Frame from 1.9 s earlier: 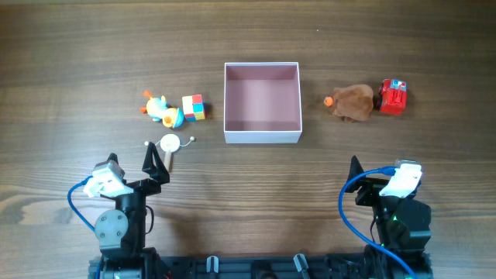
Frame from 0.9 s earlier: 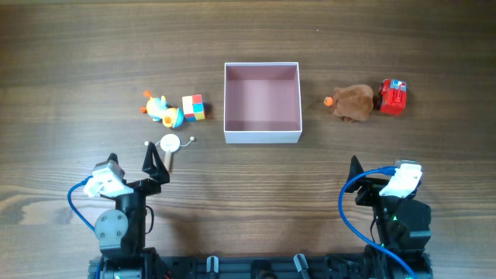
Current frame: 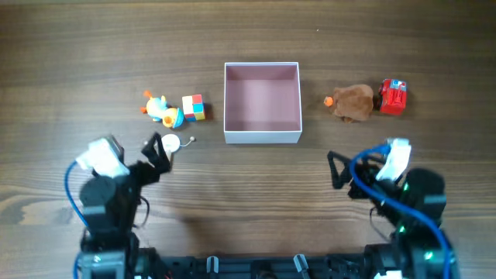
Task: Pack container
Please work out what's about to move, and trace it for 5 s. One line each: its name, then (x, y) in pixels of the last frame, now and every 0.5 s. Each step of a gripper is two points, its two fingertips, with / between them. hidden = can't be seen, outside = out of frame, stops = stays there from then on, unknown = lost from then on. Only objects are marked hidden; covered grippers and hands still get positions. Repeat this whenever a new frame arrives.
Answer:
brown plush toy: (351, 102) (351, 102) (351, 102) (351, 102) (352, 103) (343, 75) (280, 73) (255, 87) (248, 98) (250, 101) (250, 102)
robot's left gripper: (122, 146)/(156, 133) (106, 110)/(145, 94) (103, 118)/(140, 101) stops
robot's right gripper: (331, 152)/(362, 154) (351, 96)/(393, 102) (341, 89)/(380, 91) (336, 104)/(371, 107) (338, 110)/(354, 112) (339, 76)/(347, 76) (264, 83)/(272, 83) (248, 99)/(255, 99) (230, 104)/(263, 103) (234, 90)/(269, 84) (322, 66)/(363, 72)

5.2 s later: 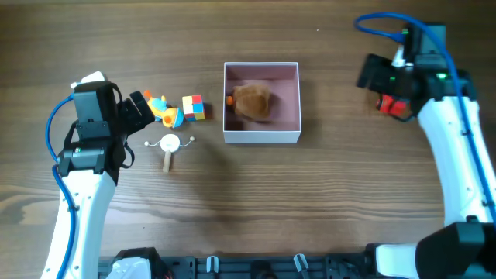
red toy truck: (393, 96) (393, 96) (391, 96) (370, 86) (349, 75) (327, 64) hidden hidden (284, 98) (284, 98) hidden
robot's right gripper: (365, 73)/(405, 85) (380, 89)/(418, 99) (377, 97)/(404, 104) (382, 103)/(398, 106) (382, 101)/(399, 104) (315, 79)/(334, 78) (273, 94)/(290, 92) (277, 96)/(294, 95) (271, 98)/(296, 96) (248, 78)/(274, 72) (238, 101)/(267, 92)

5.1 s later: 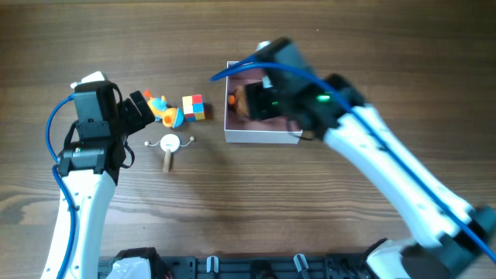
multicolored puzzle cube: (194, 108) (194, 108) (194, 108) (194, 108) (194, 108) (194, 108) (194, 108) (205, 94) (212, 86) hidden (287, 120)
robot's left gripper: (102, 119)/(139, 102) (137, 114)/(170, 99) (153, 106)/(192, 98) (164, 95)/(202, 92) (179, 99)/(211, 96) (182, 109)/(208, 107) (185, 108)/(202, 107) (182, 97)/(198, 95) (235, 89)/(254, 91) (271, 109)/(289, 111) (274, 118)/(292, 120)
robot's right gripper: (251, 96)/(283, 88) (397, 88)/(449, 106) (406, 87)/(450, 109) (395, 91)/(436, 111) (397, 73)/(437, 94) stops

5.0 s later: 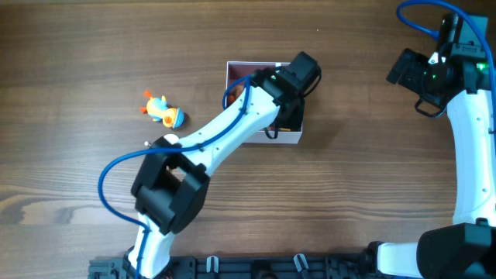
blue and orange duck toy: (163, 110) (163, 110) (163, 110) (163, 110) (163, 110) (163, 110) (163, 112) (172, 115) (198, 101) hidden hidden
robot's left gripper: (274, 118)/(292, 120) (282, 117)/(302, 120) (269, 124)/(298, 129) (178, 104)/(217, 103) (147, 114)/(174, 112) (160, 110)/(187, 117) (169, 119)/(182, 122) (176, 126)/(176, 126) (222, 98)/(222, 98) (265, 113)/(266, 113) (257, 121)/(270, 122)

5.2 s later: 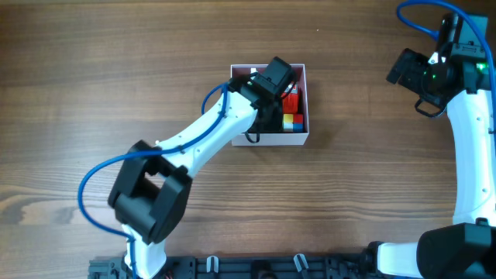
robot's left gripper: (255, 119)/(272, 120) (232, 108)/(258, 109) (173, 149)/(196, 146) (150, 170)/(174, 168) (156, 164)/(170, 164) (158, 162)/(175, 162) (150, 160)/(171, 161) (157, 162)/(175, 162) (164, 166)/(173, 166) (170, 167)/(171, 167) (241, 109)/(242, 110)

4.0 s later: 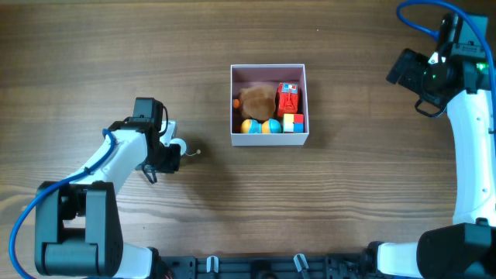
white rattle drum with wooden handle: (174, 151) hidden hidden hidden hidden (273, 125) stops
robot's left gripper: (164, 166)/(173, 166) (170, 167)/(171, 167) (241, 109)/(242, 110) (263, 123)/(264, 124) (251, 118)/(267, 133) (226, 66)/(265, 92) (78, 119)/(129, 103) (43, 137)/(91, 109) stops
robot's right gripper: (398, 72)/(438, 92) (398, 72)/(438, 92) (398, 72)/(438, 92) (398, 72)/(438, 92) (398, 72)/(438, 92) (398, 72)/(438, 92) (398, 72)/(438, 92) (398, 72)/(438, 92) (395, 67)/(438, 87) (398, 106)/(451, 114) (364, 155)/(407, 159)

